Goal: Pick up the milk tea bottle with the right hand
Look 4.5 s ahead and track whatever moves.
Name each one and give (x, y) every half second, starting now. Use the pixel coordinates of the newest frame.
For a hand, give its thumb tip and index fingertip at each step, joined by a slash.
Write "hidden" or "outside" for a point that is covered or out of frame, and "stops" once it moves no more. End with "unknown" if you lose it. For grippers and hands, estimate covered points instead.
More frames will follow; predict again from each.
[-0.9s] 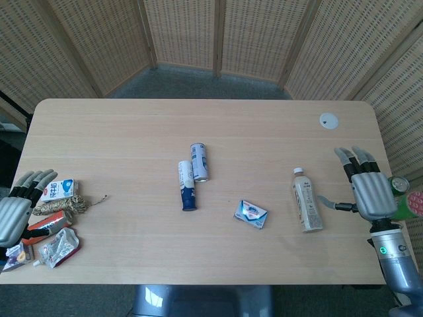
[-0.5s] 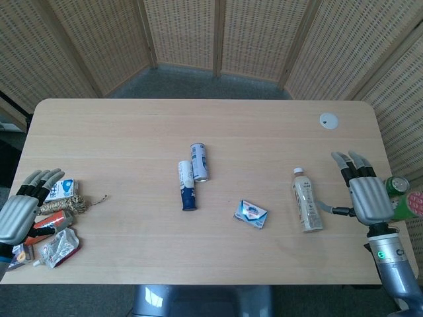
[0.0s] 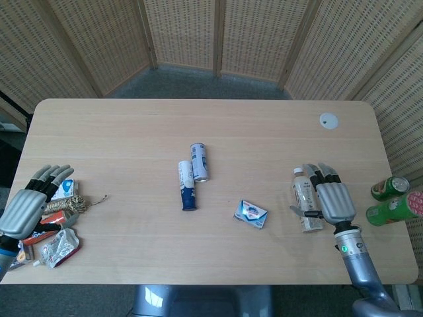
white milk tea bottle: (307, 201) (307, 201) (307, 201) (307, 201) (307, 201) (306, 202) (303, 202) (300, 194) (302, 167) (305, 153)
left hand: (79, 215)/(73, 170) (77, 215)/(71, 170) (76, 215)/(71, 170) (77, 213)/(72, 169) (72, 215)/(67, 170) (65, 218)/(60, 171) (63, 219)/(56, 171) (65, 217)/(58, 170) stops
right hand: (290, 207)/(303, 164) (290, 206)/(303, 168) (296, 207)/(313, 173) (299, 209)/(318, 178) (294, 209)/(311, 177) (292, 206)/(306, 175) (291, 201)/(298, 171) (288, 193)/(293, 163) (287, 167)/(295, 133) (289, 154)/(298, 117)

